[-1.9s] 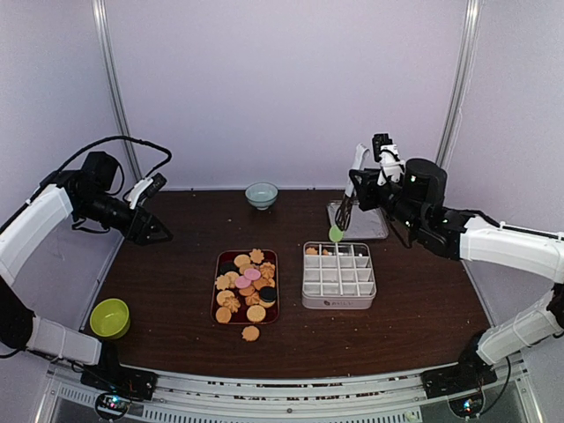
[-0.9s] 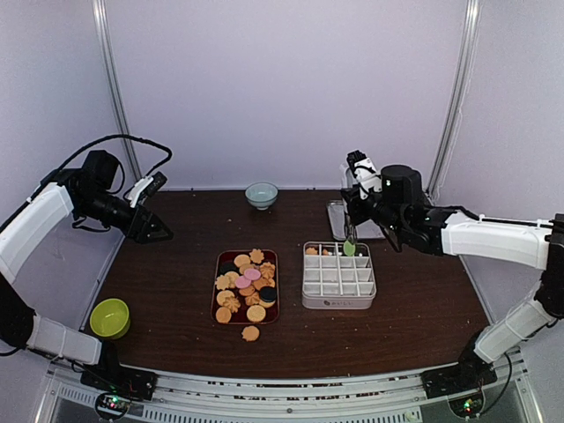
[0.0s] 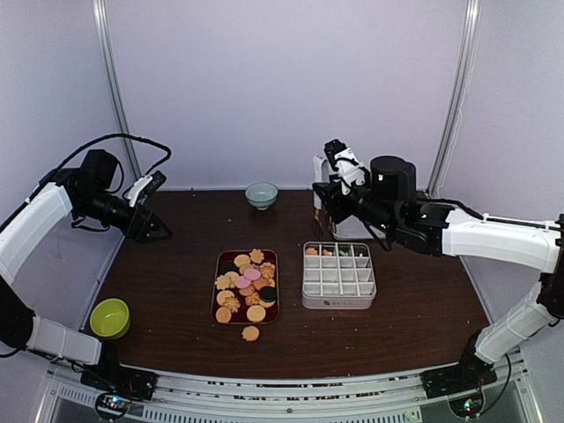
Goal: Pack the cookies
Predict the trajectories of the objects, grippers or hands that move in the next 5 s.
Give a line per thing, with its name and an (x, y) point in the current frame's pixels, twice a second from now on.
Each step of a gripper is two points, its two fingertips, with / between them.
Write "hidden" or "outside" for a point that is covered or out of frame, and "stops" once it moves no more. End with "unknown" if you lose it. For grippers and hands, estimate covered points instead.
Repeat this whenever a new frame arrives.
white-handled metal tongs: (319, 196) (277, 212) (235, 229) (237, 235) (239, 237) (243, 233) (246, 231) (246, 232) (247, 230) (308, 182) (365, 210)
pink round cookie: (252, 274) (252, 274) (252, 274) (253, 275) (254, 274) (257, 272) (258, 270) (258, 270) (258, 269) (304, 226) (366, 249)
robot's right gripper: (313, 187)/(325, 180) (239, 212)/(252, 203) (227, 222)/(240, 213) (229, 231)/(238, 225) (232, 226)/(240, 220) (238, 218)/(246, 213) (239, 218)/(246, 213) (239, 220)/(248, 214) (241, 218)/(248, 213) (313, 160)/(321, 157) (361, 198)/(368, 195)

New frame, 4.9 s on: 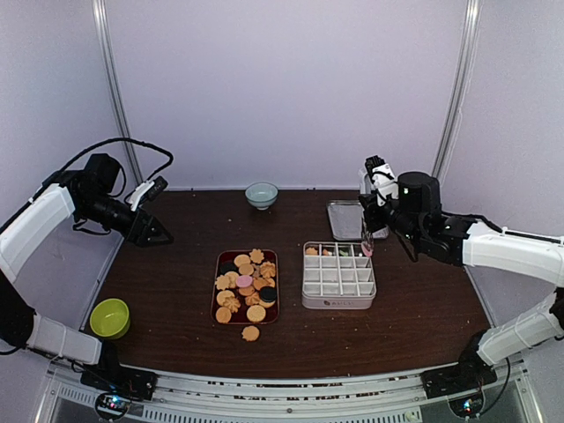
white-handled metal tongs: (366, 210) (359, 209) (353, 208) (321, 196) (245, 224) (225, 244) (224, 251) (227, 245) (244, 235) (270, 223) (295, 211)
pink round cookie: (244, 281) (244, 281) (244, 281) (244, 281) (244, 281) (244, 281) (245, 281) (248, 277) (262, 270) (281, 262) (300, 254)
robot's right gripper: (360, 197)/(368, 194) (356, 197)/(363, 194) (347, 199)/(359, 192) (328, 187)/(340, 180) (226, 215)/(238, 205) (215, 243)/(225, 232) (212, 247)/(222, 237) (216, 238)/(223, 231) (225, 222)/(232, 216) (232, 216)/(239, 211) (289, 178)/(297, 174)

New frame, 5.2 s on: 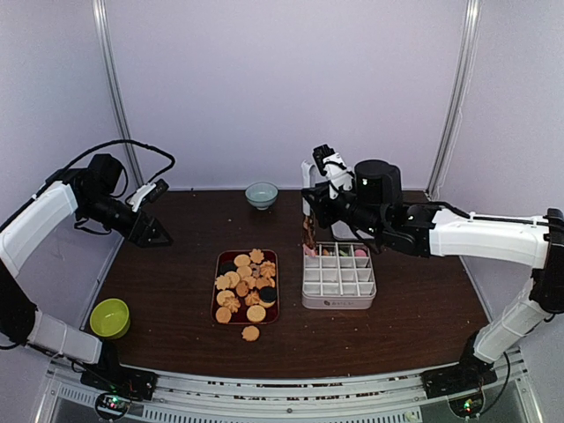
white-handled metal tongs: (308, 205) (308, 213) (309, 218) (287, 216) (240, 225) (215, 246) (210, 247) (210, 247) (212, 247) (219, 240) (254, 220)
pink round cookie: (309, 250) (311, 258) (312, 262) (311, 266) (311, 266) hidden hidden hidden hidden hidden hidden
tan flower-shaped cookie: (222, 282) (222, 282) (222, 282) (222, 282) (222, 282) (223, 282) (225, 281) (224, 281) (223, 284) (221, 284) (248, 267)
robot's right gripper: (303, 192)/(311, 188) (305, 200)/(313, 196) (305, 205)/(312, 201) (297, 204)/(309, 197) (220, 219)/(232, 210) (206, 235)/(217, 226) (202, 240)/(212, 232) (203, 239)/(215, 229) (202, 239)/(210, 232) (213, 233)/(221, 228) (232, 222)/(240, 218)

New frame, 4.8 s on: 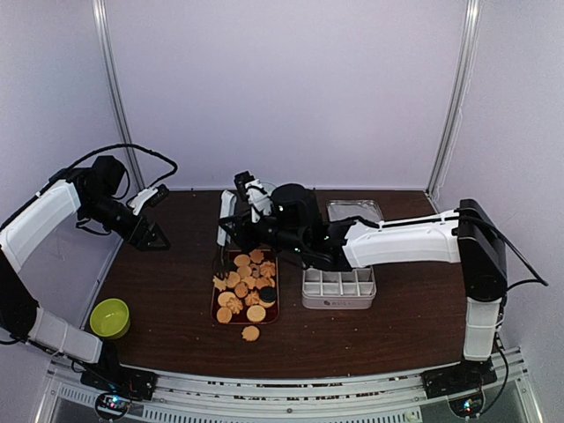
white-handled metal tongs: (224, 234) (290, 203) (307, 210) (323, 217) (310, 223) (267, 229) (244, 240) (234, 253) (234, 250) (230, 249) (227, 246)
tan flower-shaped cookie: (219, 283) (282, 249) (302, 254) (322, 259) (331, 262) (329, 264) hidden hidden hidden hidden hidden
robot's right gripper: (220, 223)/(228, 220) (288, 190)/(296, 188) (328, 205)/(336, 201) (327, 209)/(335, 205) (324, 208)/(337, 201) (274, 214)/(287, 206) (229, 240)/(240, 232) (228, 244)/(239, 237) (228, 239)/(239, 232) (223, 239)/(233, 231) (220, 236)/(231, 228)

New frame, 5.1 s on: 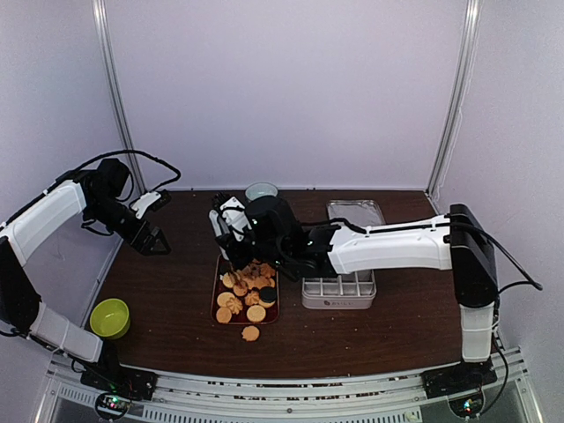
white-handled metal tongs: (227, 246) (233, 238) (240, 229) (243, 229) (240, 239) (237, 247) (236, 254) (236, 260) (236, 255) (227, 253) (205, 268)
robot's right gripper: (218, 240)/(228, 232) (217, 246)/(225, 239) (230, 227)/(238, 223) (243, 215)/(250, 212) (232, 234)/(242, 229) (233, 234)/(243, 228) (232, 246)/(241, 241) (233, 253)/(244, 246) (229, 257)/(238, 249) (233, 236)/(245, 226) (242, 226)/(253, 218)

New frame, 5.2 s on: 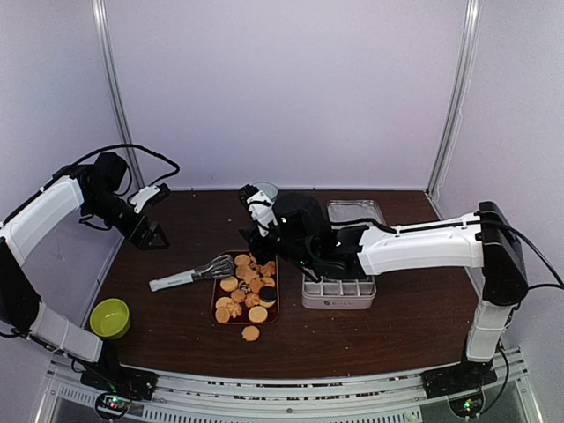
white-handled metal tongs: (194, 275) (191, 282) (196, 284) (198, 286) (198, 286) (198, 286) (205, 276) (216, 216) (227, 170) (233, 168) (235, 169)
robot's left gripper: (151, 232)/(168, 246) (159, 249)/(171, 261) (189, 264)/(193, 273) (195, 269)/(197, 279) (197, 260)/(198, 274) (205, 277)/(205, 283) (208, 279)/(208, 279) (230, 193)/(230, 193) (238, 166)/(238, 166) (240, 155)/(240, 155) (235, 162)/(233, 166)
robot's right gripper: (242, 231)/(251, 224) (249, 243)/(260, 235) (279, 242)/(288, 237) (288, 237)/(296, 233) (289, 238)/(297, 234) (290, 239)/(297, 235) (291, 237)/(297, 234) (283, 218)/(294, 214) (245, 186)/(255, 184) (230, 192)/(234, 190) (242, 206)/(243, 205)

